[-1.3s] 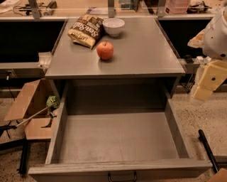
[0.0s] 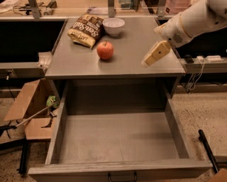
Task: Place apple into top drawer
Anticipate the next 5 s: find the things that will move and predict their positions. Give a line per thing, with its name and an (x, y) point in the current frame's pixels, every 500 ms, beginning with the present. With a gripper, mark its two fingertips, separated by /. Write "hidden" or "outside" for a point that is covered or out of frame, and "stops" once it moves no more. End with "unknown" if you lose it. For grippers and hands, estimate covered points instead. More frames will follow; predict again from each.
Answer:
red apple: (105, 50) (105, 50) (105, 50) (105, 50) (105, 50) (105, 50) (105, 50) (104, 50) (102, 51) (100, 52) (99, 56)
robot gripper with yellow fingers: (143, 65)/(155, 30) (138, 65)/(150, 32) (124, 65)/(139, 34) (110, 65)/(128, 36) (103, 64)/(124, 39) (99, 62)/(120, 39) (97, 58)/(112, 42) (96, 56)/(105, 44) (94, 58)/(103, 44) (92, 61)/(101, 44) (92, 66)/(100, 47)

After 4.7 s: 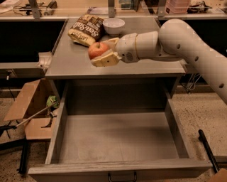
red apple: (99, 52) (98, 58) (101, 73) (107, 92) (114, 101) (119, 104) (119, 103) (118, 103) (117, 106) stops
robot gripper with yellow fingers: (92, 62)/(100, 44) (92, 68)/(100, 49) (95, 83)/(101, 64) (102, 102)/(106, 83) (108, 111)/(114, 93) (112, 112)/(120, 96) (111, 111)/(120, 95) (111, 110)/(121, 95) (109, 111)/(120, 98) stops

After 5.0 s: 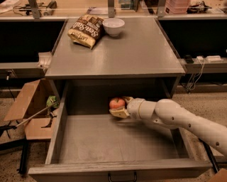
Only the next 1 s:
robot gripper with yellow fingers: (110, 111)/(120, 97) (110, 113)/(124, 95) (110, 117)/(132, 90)

